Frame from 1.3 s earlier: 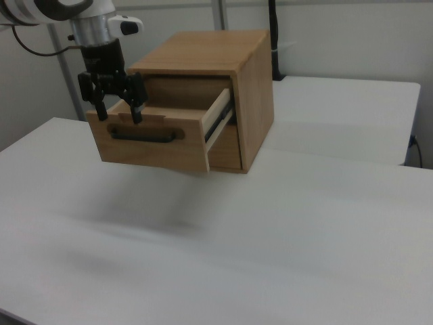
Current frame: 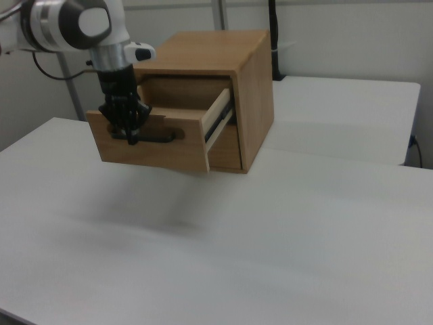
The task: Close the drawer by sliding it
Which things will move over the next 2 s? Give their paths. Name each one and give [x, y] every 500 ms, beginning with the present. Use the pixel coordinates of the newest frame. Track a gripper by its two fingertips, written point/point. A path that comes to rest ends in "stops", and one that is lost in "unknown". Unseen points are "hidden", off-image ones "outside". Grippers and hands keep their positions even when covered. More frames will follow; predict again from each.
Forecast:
wooden drawer with black handle: [162, 129] [171, 118] [177, 110] [182, 104] [185, 99]
black two-finger robot gripper: [131, 143]/[135, 143] [147, 131]/[151, 131] [158, 121]/[161, 121] [164, 114]/[167, 114] [169, 108]/[173, 108]

